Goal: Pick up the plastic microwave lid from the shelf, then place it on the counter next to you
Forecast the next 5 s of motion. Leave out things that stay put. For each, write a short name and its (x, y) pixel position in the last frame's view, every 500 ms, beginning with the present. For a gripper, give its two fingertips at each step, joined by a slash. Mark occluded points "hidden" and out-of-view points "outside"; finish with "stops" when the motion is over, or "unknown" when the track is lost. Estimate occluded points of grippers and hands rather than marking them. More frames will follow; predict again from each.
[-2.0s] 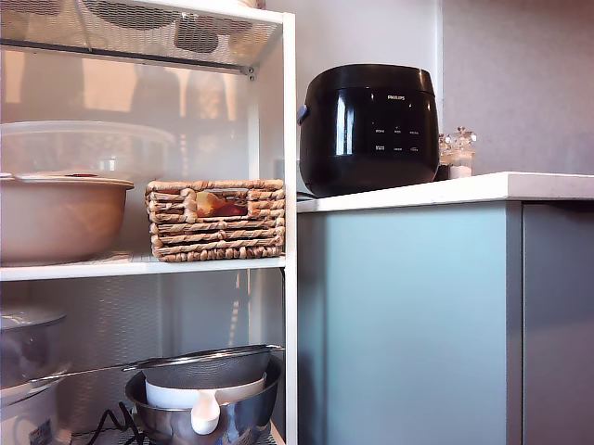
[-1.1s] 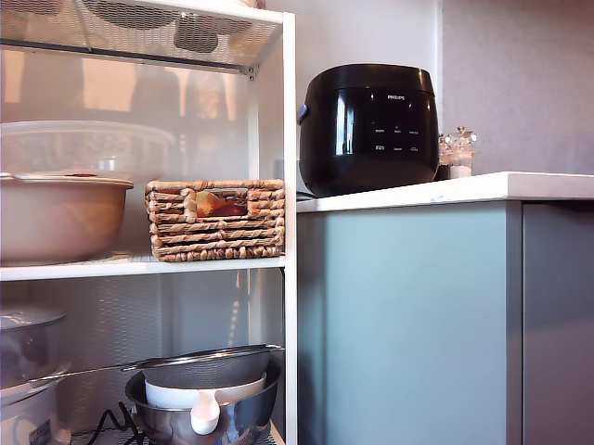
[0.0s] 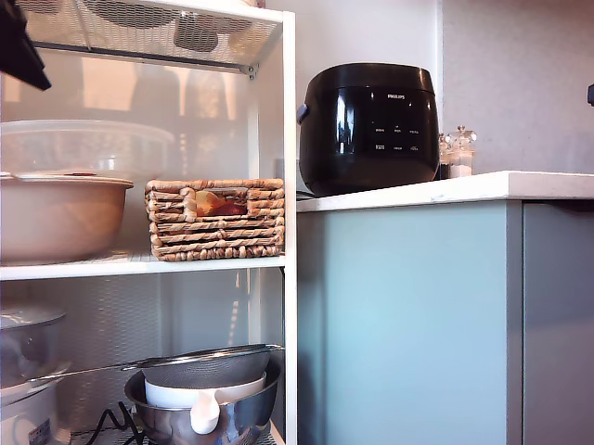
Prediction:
clear plastic microwave lid: (78, 151) (78, 151) (72, 148) (65, 145) (67, 129) (81, 95) (95, 63) (165, 42) (306, 20) (406, 42) (448, 68)
black robot gripper: (45, 89)/(50, 85) (71, 124)/(76, 121) (64, 140)/(69, 137) (58, 156)/(62, 152) (62, 149)/(66, 146) (78, 109)/(82, 106) (95, 59)/(98, 56) (175, 12)/(180, 9) outside (420, 35)/(423, 30) (454, 91)/(457, 84)

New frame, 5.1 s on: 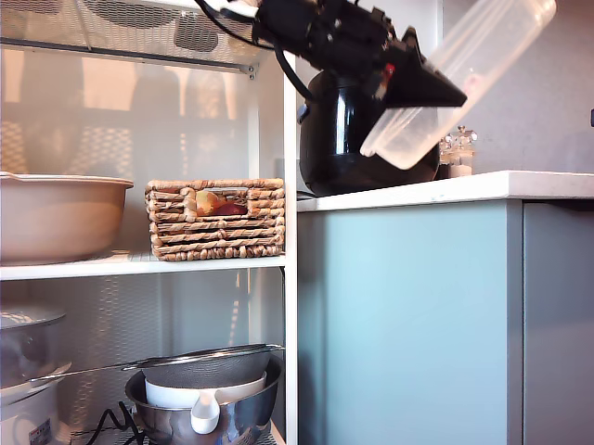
clear plastic microwave lid: (459, 74) (468, 92) (487, 126) (485, 151) (479, 152) (462, 154) (461, 154) (460, 154) (469, 153) (483, 151) (497, 150)
black robot gripper: (462, 104)/(465, 97) (470, 132)/(473, 126) (470, 139)/(469, 122) (467, 143)/(465, 119) (448, 157)/(447, 127) (406, 182)/(402, 141) (390, 177)/(392, 139) (374, 172)/(381, 138) (382, 162)/(389, 129) (403, 150)/(407, 117) (424, 138)/(426, 104)

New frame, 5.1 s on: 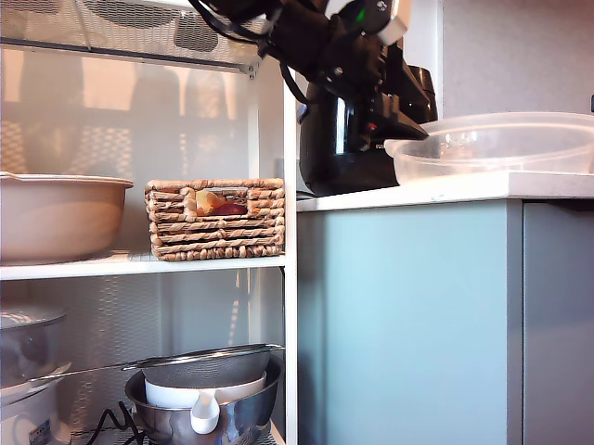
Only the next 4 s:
black robot gripper: (427, 136)/(429, 102) (412, 149)/(417, 119) (360, 83)/(366, 70) (257, 57)/(262, 52) (178, 77)/(183, 73) (130, 87)/(135, 83) (83, 97)/(88, 92) (32, 135)/(37, 129) (1, 170)/(5, 162)

